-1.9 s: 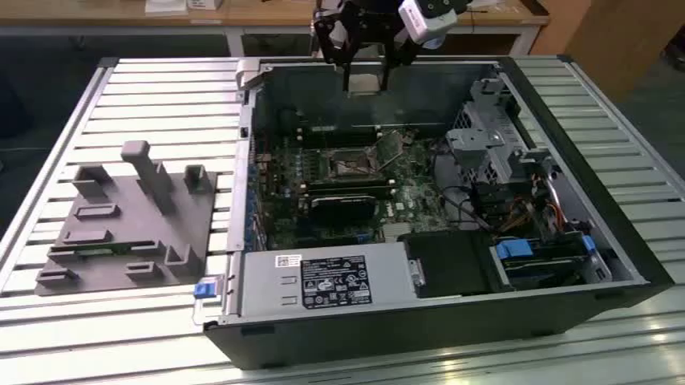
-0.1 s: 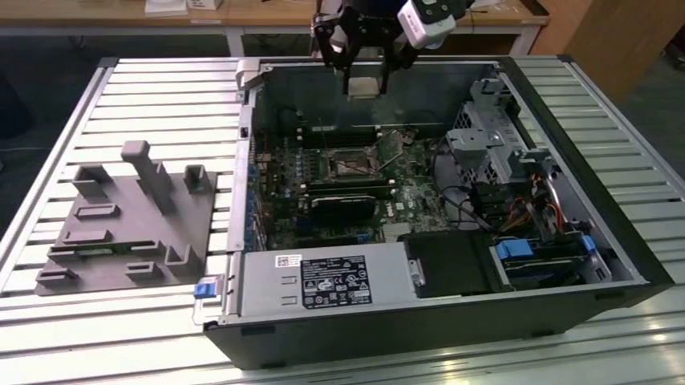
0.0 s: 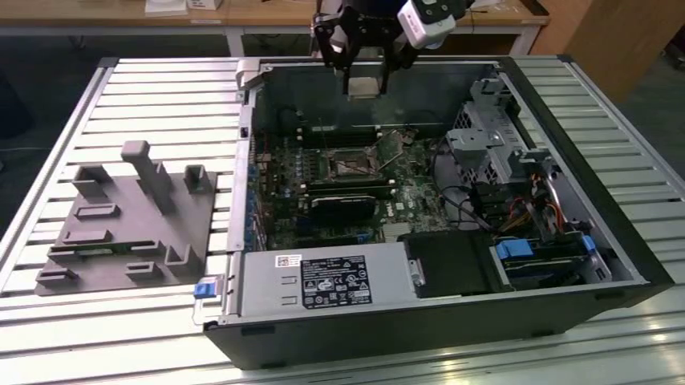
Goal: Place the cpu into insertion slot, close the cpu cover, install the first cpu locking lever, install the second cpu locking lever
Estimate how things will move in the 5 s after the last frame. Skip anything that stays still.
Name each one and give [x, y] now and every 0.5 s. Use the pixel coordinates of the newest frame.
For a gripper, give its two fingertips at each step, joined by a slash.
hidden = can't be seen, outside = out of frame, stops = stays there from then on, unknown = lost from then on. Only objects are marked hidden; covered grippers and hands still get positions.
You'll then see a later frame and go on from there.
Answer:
silver CPU chip: [364, 88] [363, 91] [362, 94] [362, 97] [362, 101] [362, 104] [361, 107] [361, 110] [361, 113] [361, 117] [360, 121]
gripper: [378, 101]/[347, 102] [378, 104]/[347, 105] [377, 107]/[347, 108] [377, 111]/[347, 111] [376, 114]/[346, 114] [376, 117]/[346, 117] [375, 119]/[346, 120] [375, 122]/[346, 123] [375, 125]/[346, 126] [374, 127]/[346, 128] [374, 130]/[345, 131]

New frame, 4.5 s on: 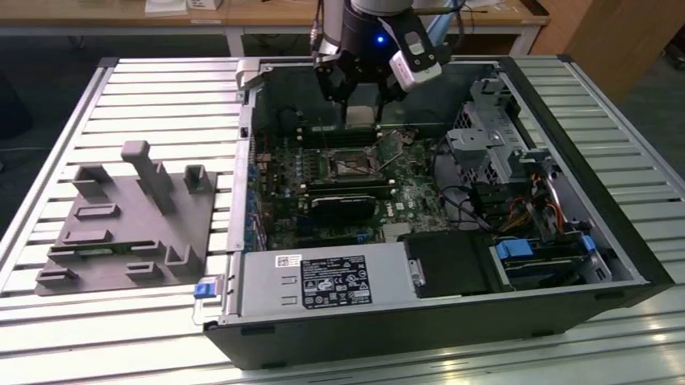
silver CPU chip: [361, 117] [360, 121] [360, 125] [359, 129] [358, 133] [358, 136] [358, 139] stops
gripper: [374, 127]/[346, 128] [374, 130]/[345, 131] [373, 135]/[345, 136] [373, 139]/[345, 140] [372, 143]/[345, 144] [371, 147]/[345, 148] [371, 152]/[344, 153] stops

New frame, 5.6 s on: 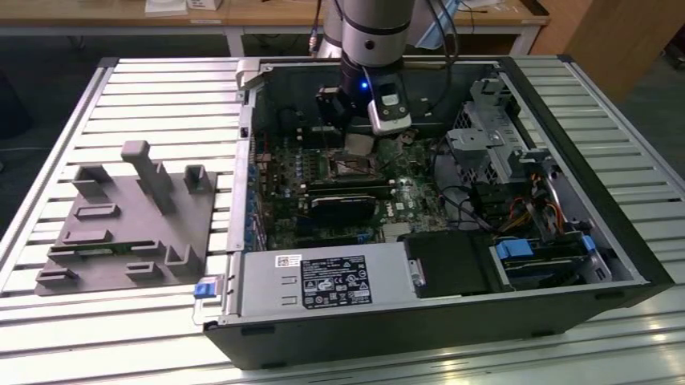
gripper: [373, 157]/[347, 152] [374, 158]/[348, 152] [374, 159]/[349, 151] [375, 161]/[351, 151] [375, 162]/[352, 151] [375, 163]/[353, 151] [375, 165]/[355, 151] [375, 166]/[356, 151] stops

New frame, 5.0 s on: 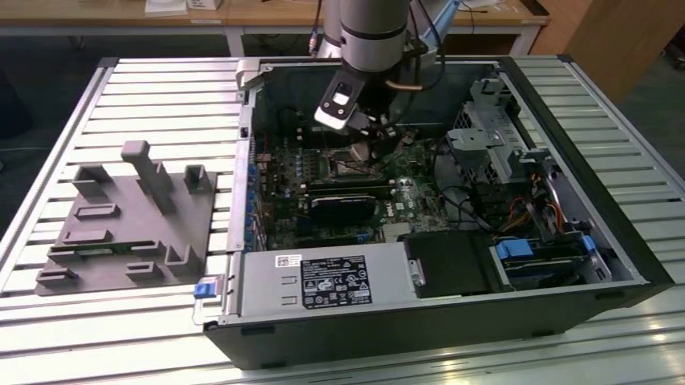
gripper: [374, 170]/[361, 152] [374, 171]/[363, 153] [373, 173]/[364, 153] [372, 174]/[365, 154] [371, 174]/[364, 154] [369, 174]/[363, 154] [368, 174]/[362, 154] [366, 173]/[361, 154] [363, 174]/[358, 154] stops

